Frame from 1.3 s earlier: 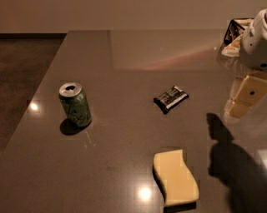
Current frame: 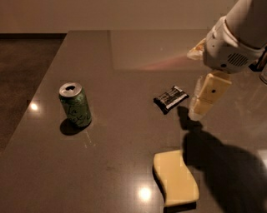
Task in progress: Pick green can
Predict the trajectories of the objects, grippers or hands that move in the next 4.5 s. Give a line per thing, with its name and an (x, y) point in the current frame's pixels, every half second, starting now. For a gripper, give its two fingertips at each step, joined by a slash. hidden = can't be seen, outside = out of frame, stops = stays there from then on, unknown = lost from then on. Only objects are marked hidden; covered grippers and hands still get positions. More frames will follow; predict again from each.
green soda can: (76, 105) (76, 105) (76, 105) (76, 105) (76, 105) (76, 105) (76, 105) (75, 105) (76, 99) (81, 84)
robot gripper: (194, 117)/(188, 56) (167, 122)/(160, 62) (139, 127)/(132, 68) (114, 129)/(107, 71) (93, 125)/(88, 70) (83, 125)/(80, 72) (74, 125)/(73, 77) (69, 119)/(68, 84) (69, 107)/(70, 82) (75, 92)/(76, 67)

